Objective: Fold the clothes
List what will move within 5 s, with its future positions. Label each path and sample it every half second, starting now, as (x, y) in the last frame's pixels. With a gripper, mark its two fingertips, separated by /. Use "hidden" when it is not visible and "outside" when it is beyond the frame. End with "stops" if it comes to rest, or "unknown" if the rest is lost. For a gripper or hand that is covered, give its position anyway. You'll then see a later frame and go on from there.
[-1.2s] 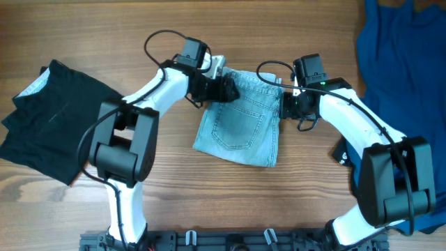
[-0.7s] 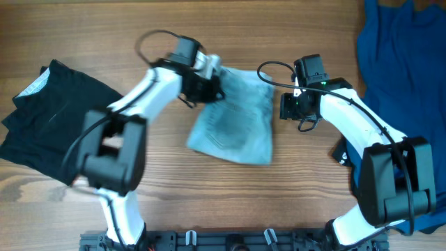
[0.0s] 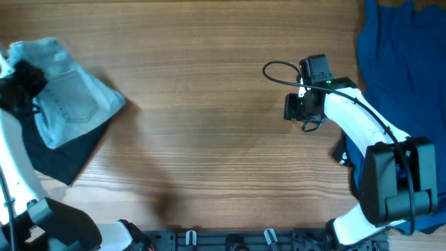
folded light blue denim shorts: (63, 91) (64, 106) (61, 121) (63, 120) (63, 115) (59, 105) (56, 100) stops
folded black garment: (60, 121) (60, 121) (60, 121) (60, 120) (59, 116) (58, 108) (58, 104) stops
robot's left gripper: (42, 73)/(43, 71) (38, 92)/(39, 90) outside/(18, 98) (52, 117)/(59, 106) (73, 101)/(85, 83) (86, 57)/(110, 42) (126, 118)/(160, 108) (99, 142)/(141, 138) (96, 147)/(140, 145) stops
robot's right gripper: (287, 113)/(305, 115) (287, 114)/(305, 116) (287, 114)/(305, 116) (286, 115)/(305, 118) (286, 120)/(307, 122) (271, 110)/(300, 114) (282, 105)/(312, 113) (304, 126)/(339, 133) (306, 130)/(341, 138) (302, 115)/(337, 118) (307, 132)/(346, 123)

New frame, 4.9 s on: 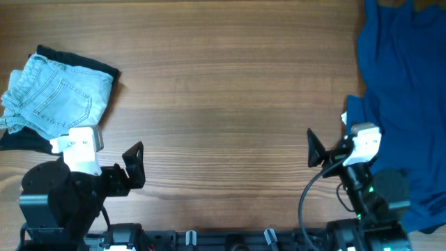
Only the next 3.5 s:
robot's left gripper: (97, 147)/(140, 145) (97, 147)/(140, 145) (97, 147)/(140, 145) (97, 147)/(140, 145) (117, 142)/(153, 141) (117, 134)/(152, 133) stops

